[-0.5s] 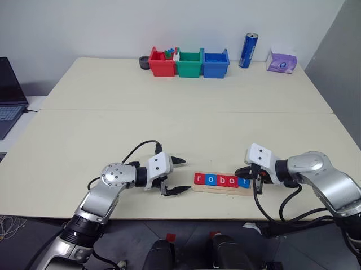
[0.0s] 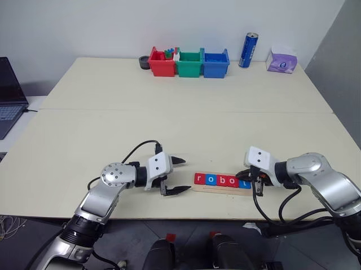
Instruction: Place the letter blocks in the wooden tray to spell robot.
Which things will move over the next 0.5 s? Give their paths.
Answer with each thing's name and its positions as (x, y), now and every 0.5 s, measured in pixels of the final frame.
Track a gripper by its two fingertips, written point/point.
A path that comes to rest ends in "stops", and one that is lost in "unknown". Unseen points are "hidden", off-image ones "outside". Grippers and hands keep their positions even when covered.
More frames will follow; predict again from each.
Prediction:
left gripper: (186, 161)/(191, 187) (177, 161)/(184, 186)
right gripper: (235, 175)/(236, 177) (257, 174)/(254, 188)

